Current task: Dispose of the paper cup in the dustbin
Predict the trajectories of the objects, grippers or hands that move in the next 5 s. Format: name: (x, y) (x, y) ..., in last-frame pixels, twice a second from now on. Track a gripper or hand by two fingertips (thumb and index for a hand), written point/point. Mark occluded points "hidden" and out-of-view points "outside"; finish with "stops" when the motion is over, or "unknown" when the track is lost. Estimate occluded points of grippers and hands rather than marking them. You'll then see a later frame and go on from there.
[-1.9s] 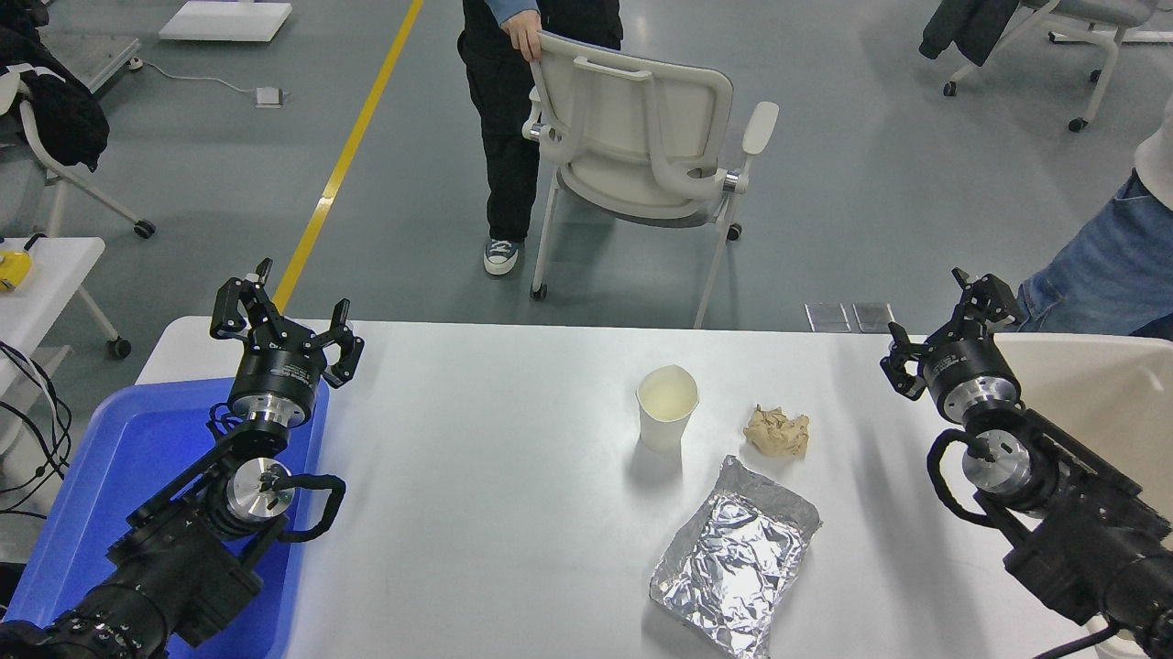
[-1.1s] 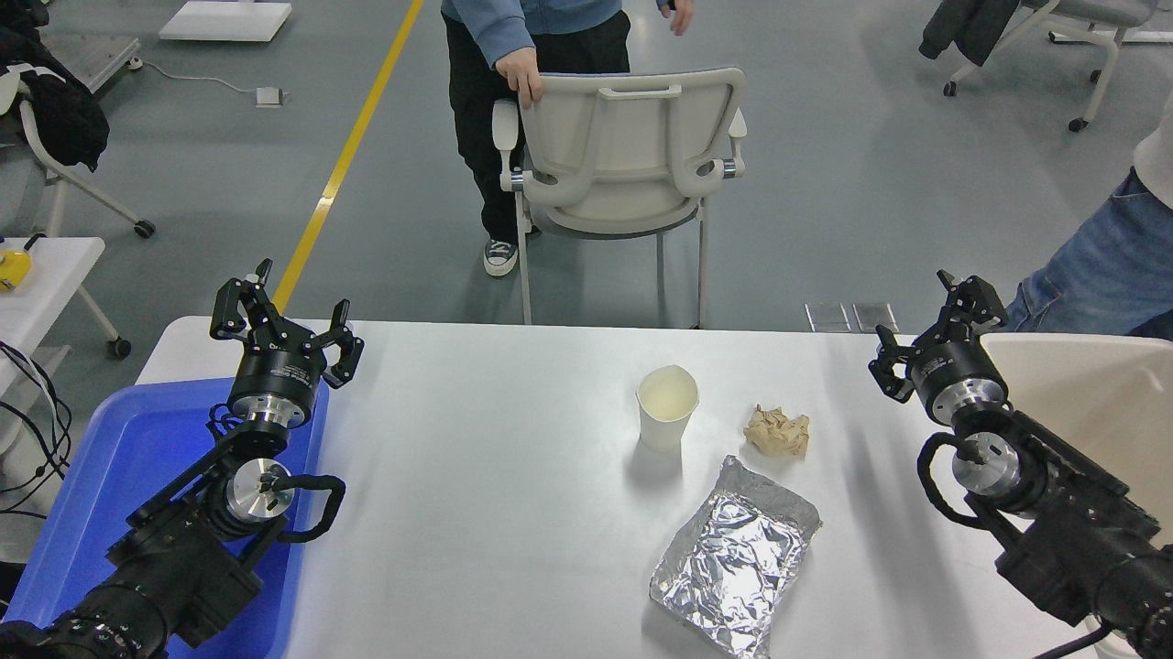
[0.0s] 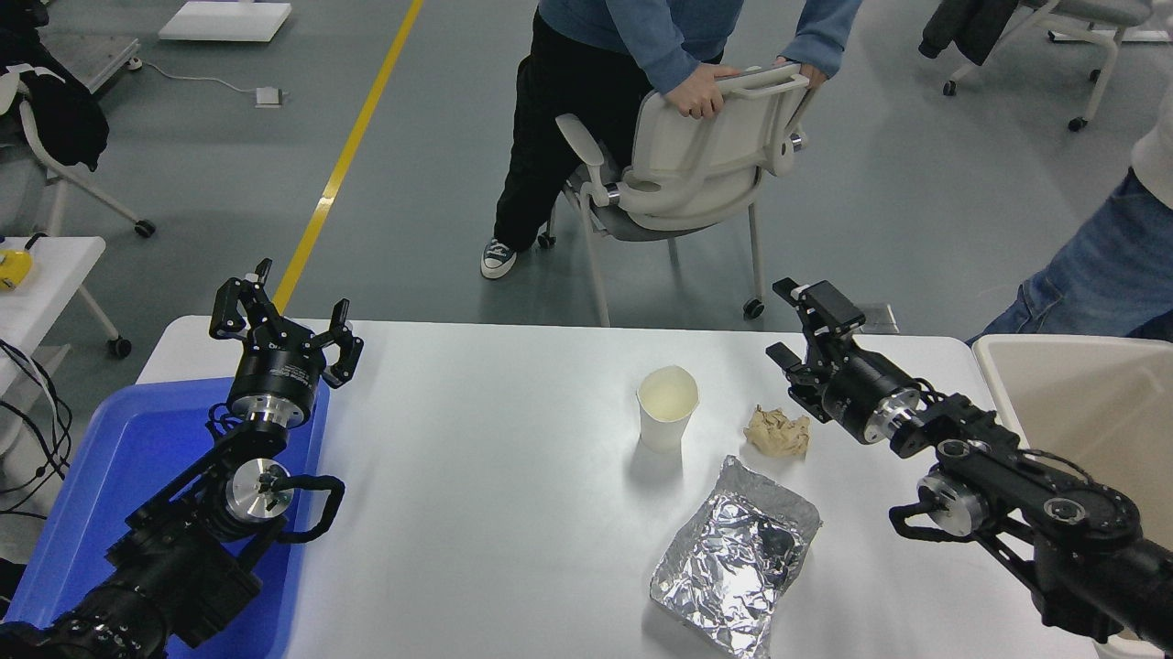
white paper cup: (667, 406) (667, 406) (667, 406) (667, 406) (667, 406) (671, 408) (682, 398) (678, 405) (659, 407) (632, 380) (697, 285)
white office chair: (686, 174) (713, 161) (704, 156) (698, 149) (695, 141) (695, 131) (695, 125) (687, 122) (651, 118) (632, 119) (632, 127)
left hand of person in blue top: (740, 71)/(720, 108) (786, 62)/(769, 97) (763, 46)/(746, 79) (755, 36)/(740, 67) (745, 25)/(727, 53) (748, 8)/(732, 37) (751, 2)/(736, 29) (730, 2)/(717, 26) (662, 2)/(654, 27) (641, 2)/(631, 26) (640, 13)/(630, 38)
right hand of person in blue top: (777, 64)/(799, 84) (830, 55)/(846, 66) (807, 41)/(823, 57) (797, 29)/(814, 44) (788, 17)/(805, 32) (793, 6)/(808, 19) (798, 2)/(812, 15) (791, 2)/(800, 13) (729, 2)/(738, 17) (704, 2)/(715, 15) (707, 13)/(718, 28)
robot's right gripper: (773, 279)/(768, 337) (666, 302)/(699, 333) (613, 334)/(662, 340) (655, 353)/(710, 341) (667, 380)/(720, 364) (669, 391)/(720, 374) (678, 401)/(710, 389) (691, 398)/(691, 398) (677, 396)/(677, 396) (636, 375)/(636, 375) (720, 271)/(720, 271)

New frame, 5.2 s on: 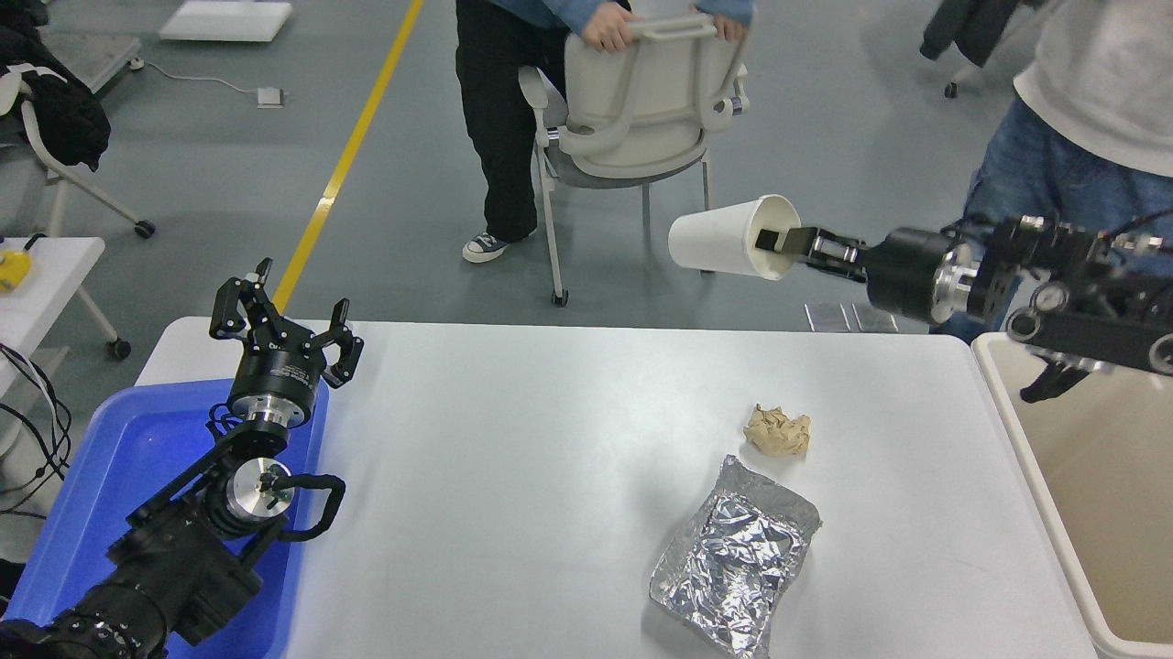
white paper cup: (737, 238) (963, 111) (1122, 93) hidden hidden (1155, 431) (1133, 470) (1063, 516) hidden hidden hidden
white office chair: (634, 132) (651, 174) (671, 196) (681, 208) (678, 207) (672, 207) (671, 210) (675, 207) (684, 209) stops
left hand of person in blue top: (640, 18)/(630, 44) (645, 63)/(630, 88) (649, 90)/(634, 116) (651, 103)/(635, 128) (655, 103)/(640, 133) (665, 108)/(654, 144) (674, 117)/(669, 151) (681, 116)/(674, 147) (702, 119)/(697, 148) (712, 119)/(707, 148) (721, 119)/(717, 148)
right hand of person in blue top: (709, 18)/(720, 35) (720, 65)/(728, 88) (734, 101)/(742, 123) (740, 122)/(748, 144) (745, 119)/(753, 139) (756, 115)/(763, 133) (765, 117)/(772, 135) (773, 115)/(781, 133) (792, 113)/(801, 131) (801, 111)/(810, 129) (809, 109)/(818, 128)
robot's right gripper: (770, 216)/(770, 216) (992, 84)/(992, 84) outside outside outside (1171, 472)/(1171, 472) outside/(1143, 509) outside/(1156, 500) outside outside/(1144, 298) (1014, 100)/(969, 182)

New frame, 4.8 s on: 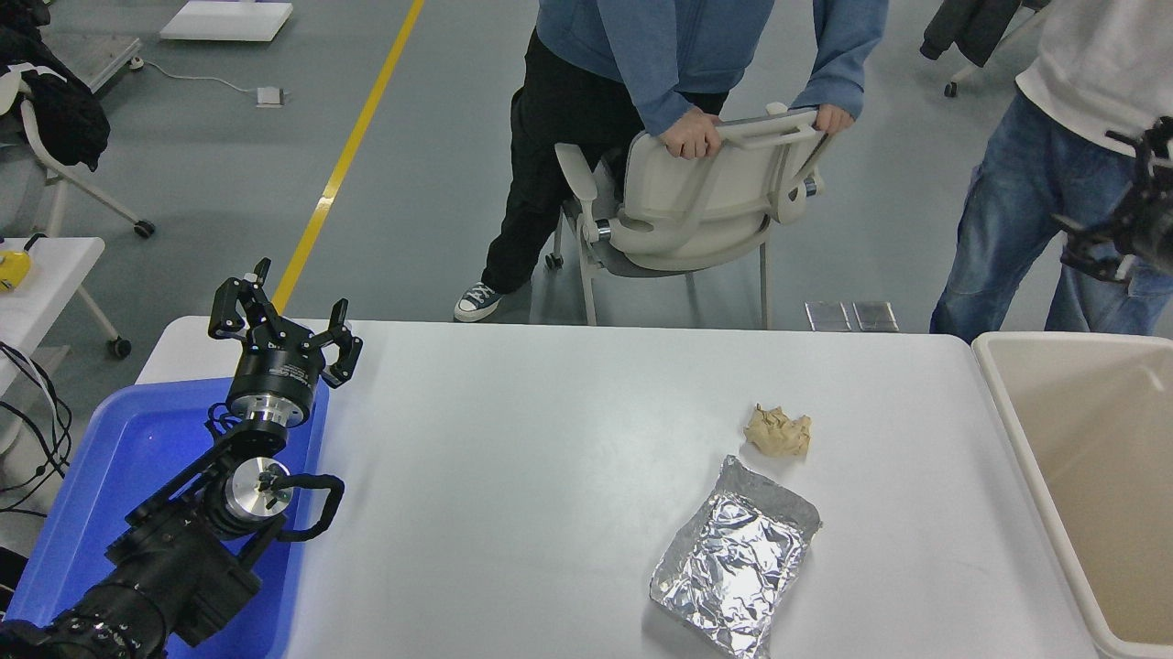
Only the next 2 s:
left hand of person in blue top: (720, 119)/(717, 148) (722, 119)/(718, 148) (739, 120)/(735, 148) (726, 119)/(721, 148) (699, 112)/(692, 143)
robot's right gripper: (1121, 126)/(1064, 207) (895, 109)/(860, 189) (747, 143)/(719, 219) (703, 157)/(666, 228) (720, 169)/(672, 234)

